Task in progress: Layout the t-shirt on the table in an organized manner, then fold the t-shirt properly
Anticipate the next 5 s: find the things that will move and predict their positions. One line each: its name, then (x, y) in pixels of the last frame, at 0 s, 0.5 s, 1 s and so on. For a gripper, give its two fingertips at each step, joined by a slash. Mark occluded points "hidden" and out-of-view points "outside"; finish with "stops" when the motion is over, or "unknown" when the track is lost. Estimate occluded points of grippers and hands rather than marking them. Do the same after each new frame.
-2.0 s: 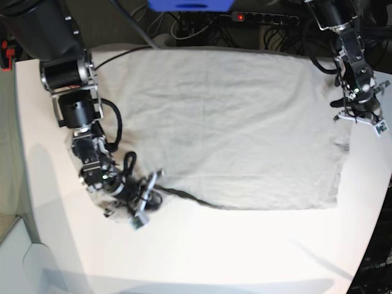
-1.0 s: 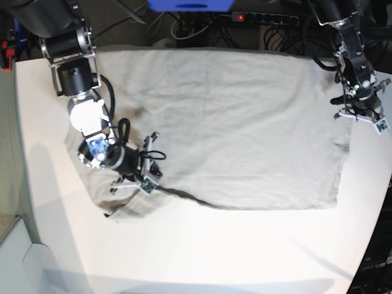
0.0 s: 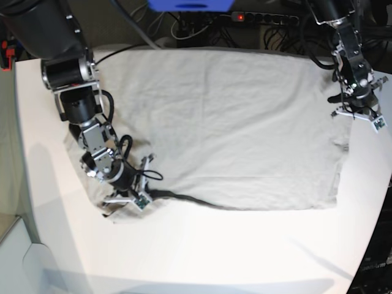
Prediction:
robot's left gripper: (362, 113)/(361, 114) (362, 113)/(361, 114) (362, 113)/(362, 114) (363, 114)/(362, 114) (362, 111)/(361, 112) (363, 108)/(362, 109) (370, 133)/(370, 134) (327, 161)/(327, 162) (333, 134)/(332, 134) (351, 122)/(350, 122) (350, 118)/(350, 118)
robot's right gripper: (147, 199)/(146, 200) (134, 229)/(134, 230) (135, 196)/(135, 197) (154, 189)/(154, 190) (145, 225)/(145, 225) (126, 247)/(125, 248) (107, 209)/(107, 209) (123, 196)/(123, 197) (126, 184)/(126, 184) (115, 168)/(115, 168) (120, 185)/(120, 185)

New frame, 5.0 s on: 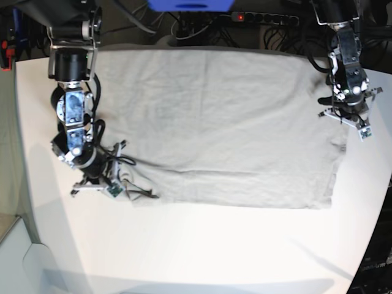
robot's left gripper: (350, 118)/(350, 118) (351, 118)/(350, 118) (351, 118)/(350, 118) (351, 118)/(350, 118) (352, 123)/(351, 123) (357, 137)/(356, 138) (353, 134)/(352, 135) (361, 143)/(360, 144) (362, 144)/(361, 144) (350, 134)/(349, 134) (344, 124)/(343, 124)
robot's right gripper: (120, 185)/(120, 185) (132, 186)/(131, 186) (127, 211)/(126, 212) (118, 230)/(117, 230) (118, 198)/(118, 199) (114, 186)/(114, 186) (114, 185)/(113, 185) (109, 204)/(109, 205) (78, 195)/(78, 195) (77, 139)/(77, 139) (87, 135)/(87, 135)

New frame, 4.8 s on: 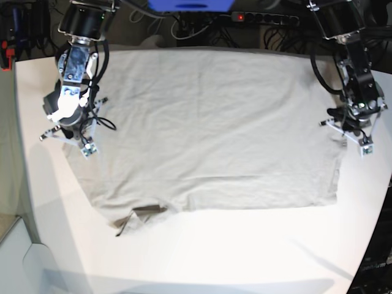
light grey t-shirt: (205, 127) (205, 129) (205, 136) (205, 140) stops
robot's left gripper: (348, 129)/(347, 129) (338, 125)/(338, 125) (332, 146)/(332, 147) (327, 167)/(326, 167) (328, 163)/(328, 163) (327, 193)/(326, 193) (314, 197)/(313, 197) (337, 205)/(336, 205) (338, 215)/(337, 215) (327, 197)/(326, 198) (327, 191)/(326, 191)
robot's right gripper: (82, 131)/(81, 131) (91, 142)/(90, 142) (89, 158)/(88, 158) (89, 170)/(88, 170) (87, 171)/(86, 172) (90, 172)/(90, 172) (91, 170)/(90, 171) (83, 170)/(83, 170) (52, 143)/(52, 143) (67, 123)/(66, 123) (82, 117)/(81, 118)

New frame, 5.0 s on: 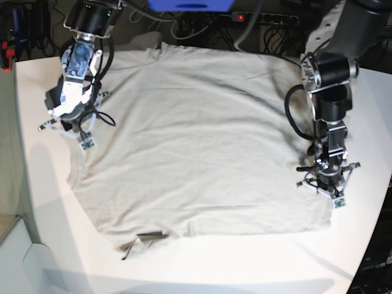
light grey t-shirt: (204, 142) (204, 146) (204, 146) (204, 146) (205, 147) (206, 149) (206, 149) (206, 149) (202, 148) (197, 146) (197, 145)
robot's left gripper: (327, 191)/(326, 191) (328, 197)/(327, 197) (333, 217)/(332, 217) (329, 160)/(328, 160) (339, 129)/(338, 129) (348, 136)/(347, 136) (345, 137)/(344, 137) (350, 133)/(349, 134) (350, 124)/(349, 125) (349, 121)/(348, 121) (342, 101)/(342, 101)
robot's right gripper: (82, 117)/(81, 118) (91, 145)/(90, 145) (69, 148)/(69, 149) (65, 148)/(64, 149) (65, 149)/(65, 149) (64, 150)/(64, 150) (72, 133)/(72, 133) (84, 113)/(83, 113) (73, 122)/(72, 122) (60, 117)/(59, 117) (58, 131)/(57, 131)

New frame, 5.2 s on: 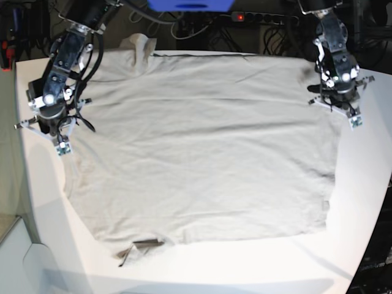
robot's left gripper: (339, 105)/(338, 105) (344, 131)/(343, 131) (337, 122)/(337, 122) (354, 108)/(346, 110) (364, 94)/(339, 98) (366, 92)/(343, 94) (361, 100)/(339, 103) (342, 107)/(342, 107) (344, 96)/(343, 96) (348, 90)/(347, 91) (346, 88)/(345, 88)
robot's right gripper: (59, 128)/(58, 128) (54, 133)/(53, 134) (55, 130)/(53, 131) (47, 110)/(31, 116) (51, 93)/(30, 101) (52, 93)/(31, 101) (55, 89)/(34, 96) (55, 87)/(34, 95) (52, 88)/(31, 96) (62, 68)/(41, 76) (80, 73)/(59, 82)

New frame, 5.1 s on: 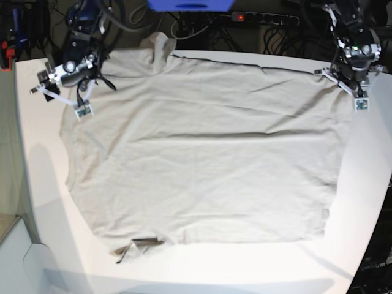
robot's left gripper: (346, 88)/(345, 88) (346, 88)/(345, 88) (346, 88)/(345, 88) (338, 87)/(338, 87) (335, 85)/(334, 85) (334, 85)/(334, 85) (335, 85)/(334, 85) (335, 85)/(335, 85) (336, 85)/(335, 85) (341, 91)/(340, 91) (344, 96)/(343, 97)
robot's right gripper: (83, 77)/(62, 86) (94, 79)/(73, 88) (84, 101)/(63, 108) (75, 112)/(55, 119) (57, 117)/(36, 124) (74, 82)/(52, 89) (97, 74)/(75, 82) (100, 66)/(79, 74) (102, 65)/(90, 69) (94, 64)/(93, 64) (99, 76)/(97, 76)

